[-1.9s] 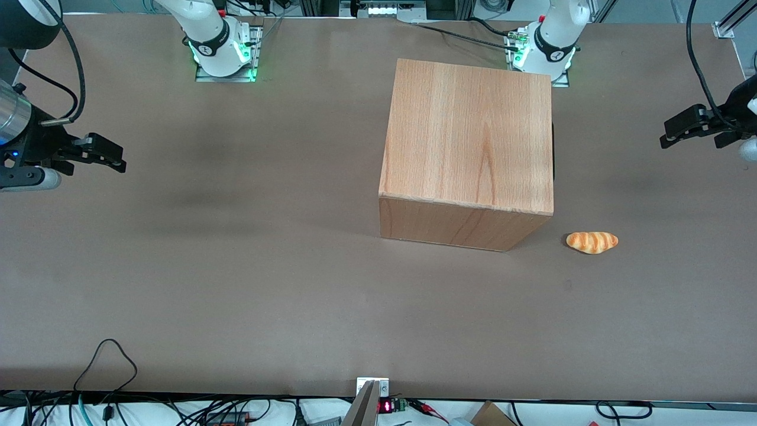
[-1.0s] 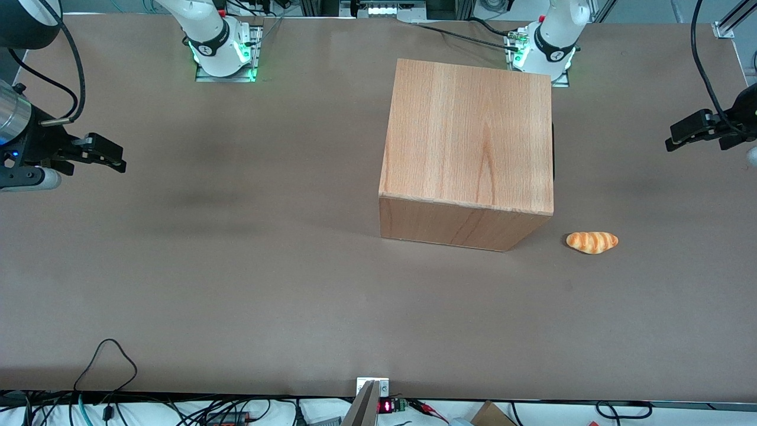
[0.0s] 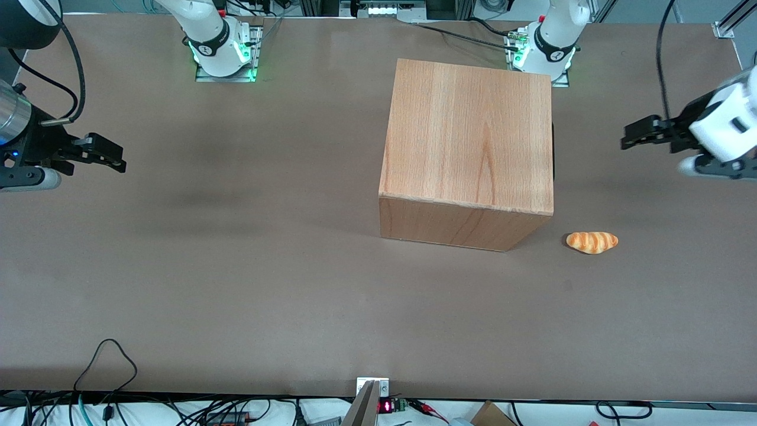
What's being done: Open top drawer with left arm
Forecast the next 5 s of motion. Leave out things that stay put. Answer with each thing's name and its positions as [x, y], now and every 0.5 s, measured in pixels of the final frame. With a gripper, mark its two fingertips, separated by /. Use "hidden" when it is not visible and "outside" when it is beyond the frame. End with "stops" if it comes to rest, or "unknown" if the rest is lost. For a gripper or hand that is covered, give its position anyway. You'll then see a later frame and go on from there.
right gripper: [622, 146]/[626, 129] [604, 150]/[608, 136] [585, 155]/[590, 143] [567, 160]/[573, 149] [560, 165]/[566, 155] [556, 165]/[562, 155] [554, 163]/[559, 154] stops

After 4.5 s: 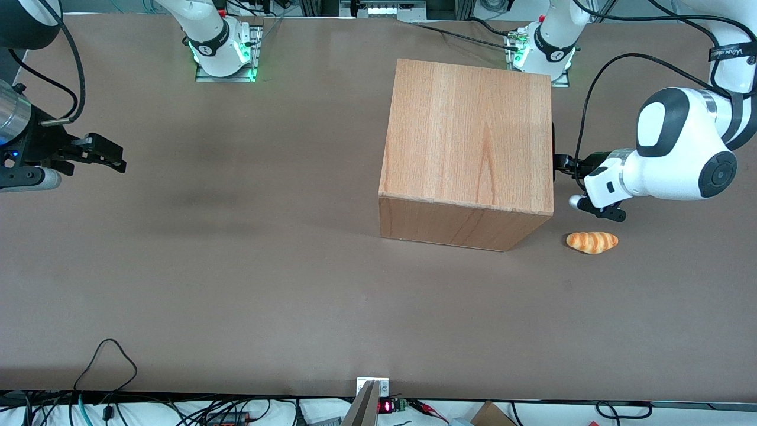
wooden top drawer with black handle: [490, 155] [494, 155] [504, 156] [517, 157] [530, 158] [542, 159] [557, 161] [570, 162] [584, 163] stops
right gripper: [550, 163]/[554, 157] [554, 165]/[558, 159] [565, 167]/[568, 161] [579, 169]/[583, 163] [592, 170]/[595, 164] [605, 170]/[608, 164] [621, 170]/[624, 164] [635, 170]/[639, 164] [650, 170]/[654, 164] [667, 169]/[674, 161] [685, 166]/[696, 156]

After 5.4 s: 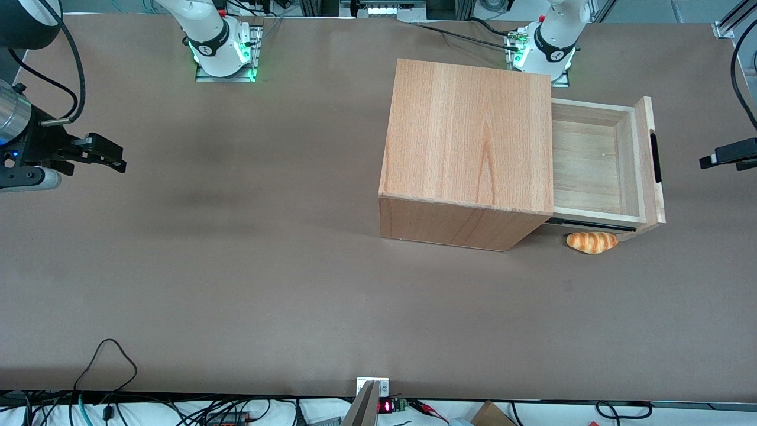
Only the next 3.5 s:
right gripper: [700, 164]/[714, 153] [684, 155]/[697, 139] [669, 146]/[679, 126] [654, 137]/[662, 114] [653, 141]/[659, 120] [663, 138]/[670, 118] [671, 138]/[675, 118] [671, 138]/[675, 118]

